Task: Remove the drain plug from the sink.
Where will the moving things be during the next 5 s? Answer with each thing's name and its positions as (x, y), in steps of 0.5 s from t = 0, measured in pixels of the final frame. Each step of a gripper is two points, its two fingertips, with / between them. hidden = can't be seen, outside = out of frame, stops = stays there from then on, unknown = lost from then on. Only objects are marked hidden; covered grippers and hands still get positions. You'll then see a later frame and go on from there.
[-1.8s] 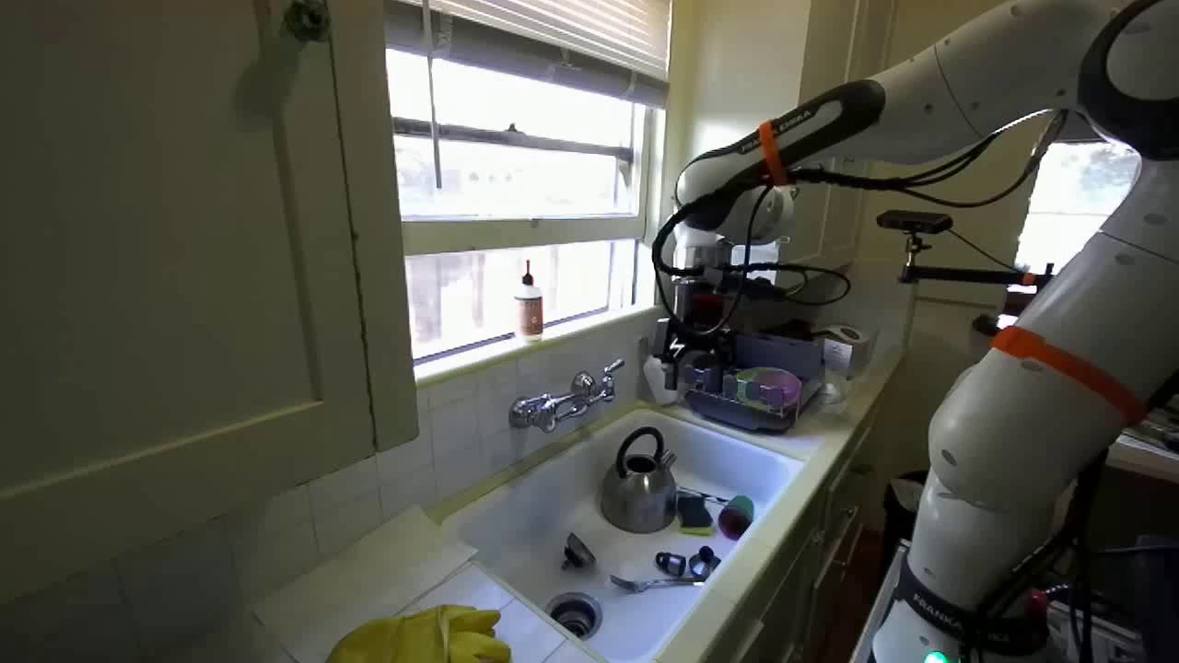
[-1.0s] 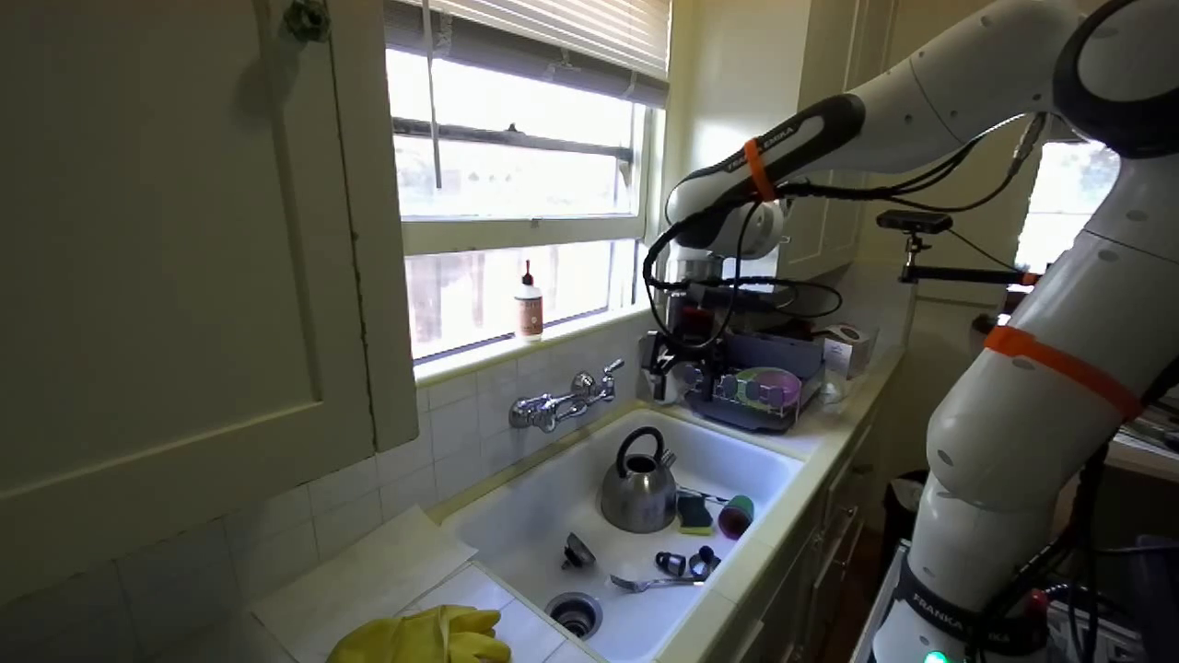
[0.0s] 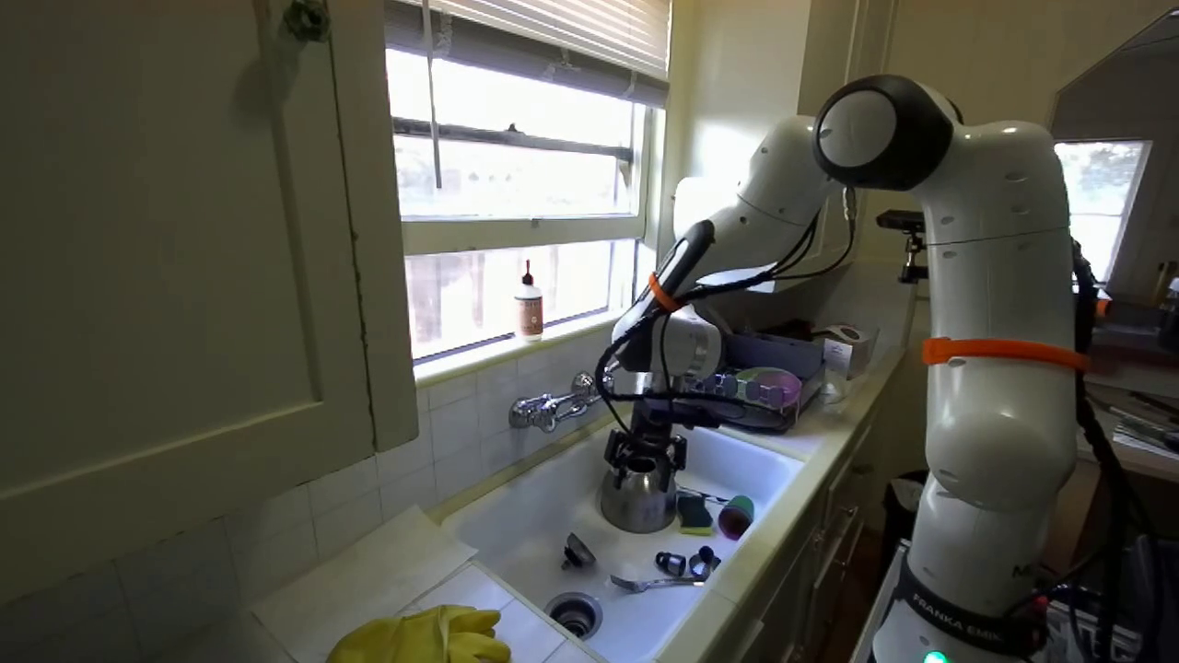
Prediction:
gripper: (662, 491)/(620, 489) (660, 490)/(618, 488) (633, 492)/(592, 489) (602, 507)/(564, 505) (591, 523)/(556, 523) (589, 521)/(554, 520) (587, 523)/(553, 525) (588, 532)/(556, 536) (574, 542)/(556, 546) (561, 544)/(558, 545) (548, 542)/(545, 543)

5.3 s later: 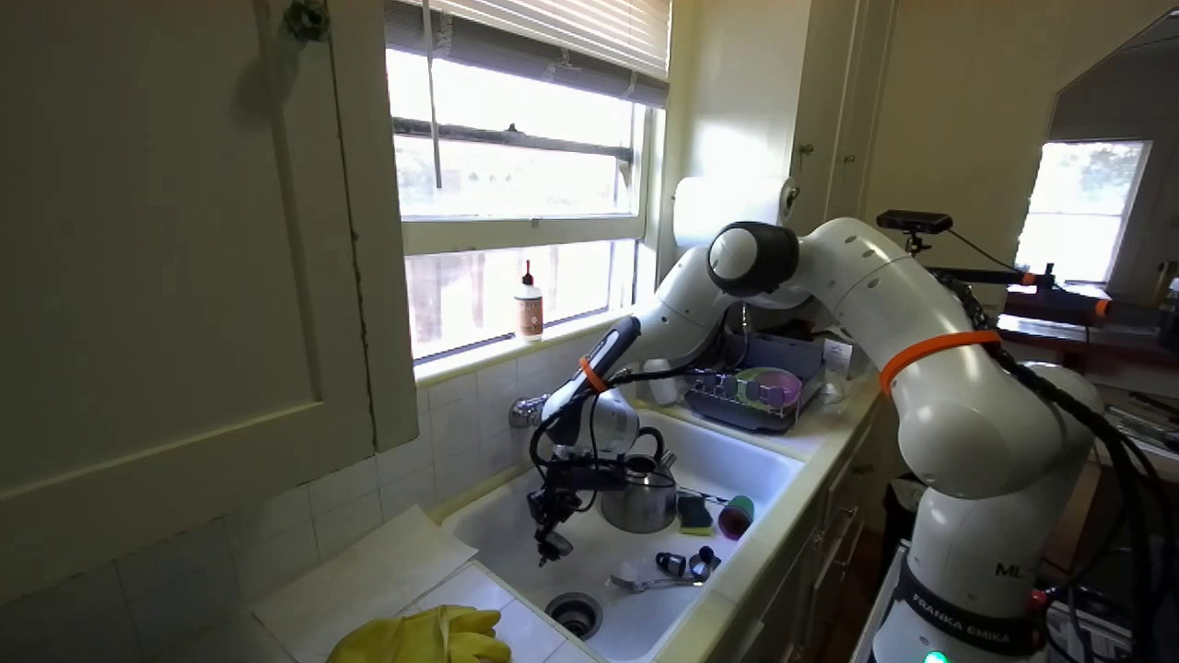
metal drain plug: (554, 545) (550, 544) (531, 535) (504, 533) (482, 548) (465, 563) (457, 573) stops
gripper: (544, 539)/(540, 540) (539, 539)/(535, 539) (520, 527)/(517, 528) (494, 523)/(491, 524) (472, 544)/(470, 546) (458, 561)/(456, 563) (451, 563)/(446, 569) (449, 546)/(438, 559) (456, 524)/(439, 532) (486, 507)/(457, 512) (532, 494)/(498, 499)

